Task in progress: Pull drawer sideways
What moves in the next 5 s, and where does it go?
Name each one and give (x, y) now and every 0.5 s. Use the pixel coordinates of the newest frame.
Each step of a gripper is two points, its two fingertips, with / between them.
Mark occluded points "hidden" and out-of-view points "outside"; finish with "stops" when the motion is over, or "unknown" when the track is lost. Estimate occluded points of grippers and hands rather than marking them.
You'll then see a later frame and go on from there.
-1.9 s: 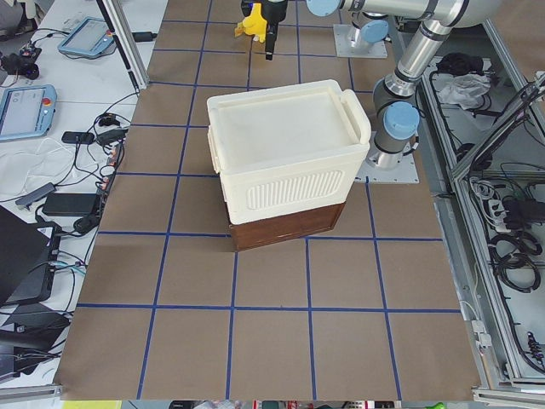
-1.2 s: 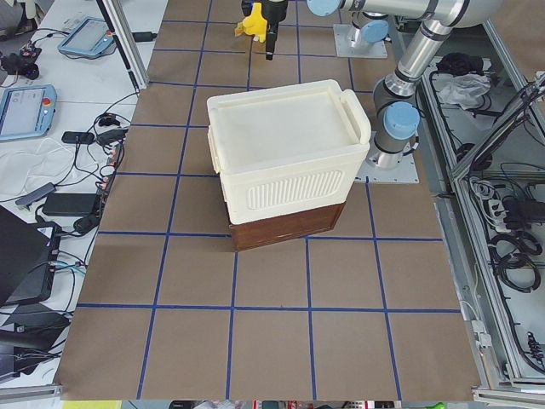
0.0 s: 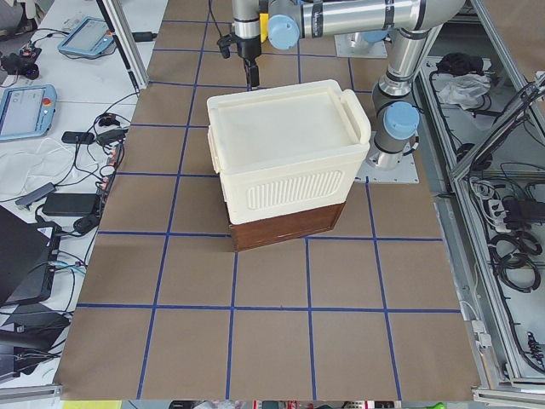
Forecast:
black robot gripper: (255, 91)/(250, 85) (252, 107)/(244, 103) (249, 123)/(238, 121) (249, 132)/(236, 132) (252, 134)/(238, 136) (253, 135)/(239, 138) (253, 136)/(239, 139) (254, 137)/(239, 139) (254, 137)/(240, 139) (256, 137)/(241, 140) (258, 141)/(243, 143)

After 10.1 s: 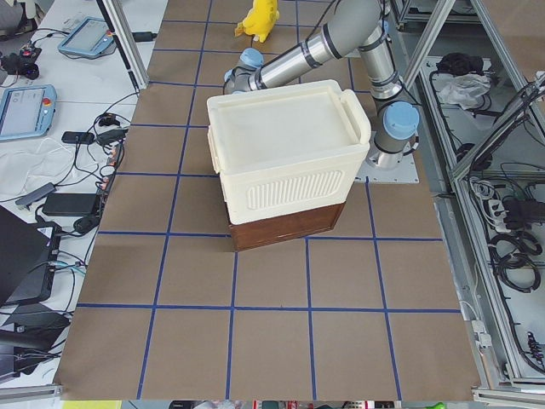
black robot gripper: (258, 151)/(250, 153) (256, 148)/(250, 149) (254, 145)/(249, 146) (252, 141)/(248, 142) (251, 137)/(247, 138) (250, 133)/(245, 134) (251, 130)/(242, 131) (252, 127)/(240, 129) (252, 123)/(238, 126) (253, 116)/(238, 118) (251, 93)/(236, 96)

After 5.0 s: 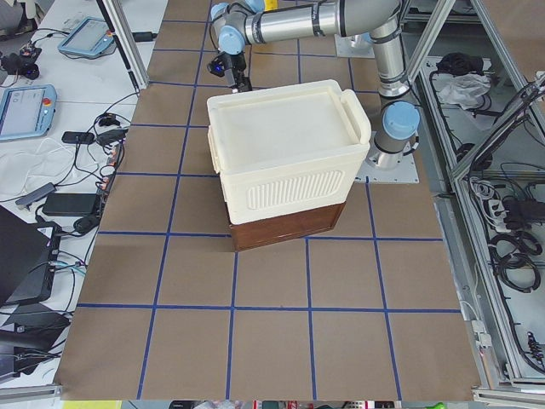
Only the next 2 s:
black robot gripper: (251, 95)/(236, 97) (253, 74)/(243, 79) (255, 56)/(249, 58) (254, 47)/(252, 40) (246, 51)/(247, 42)

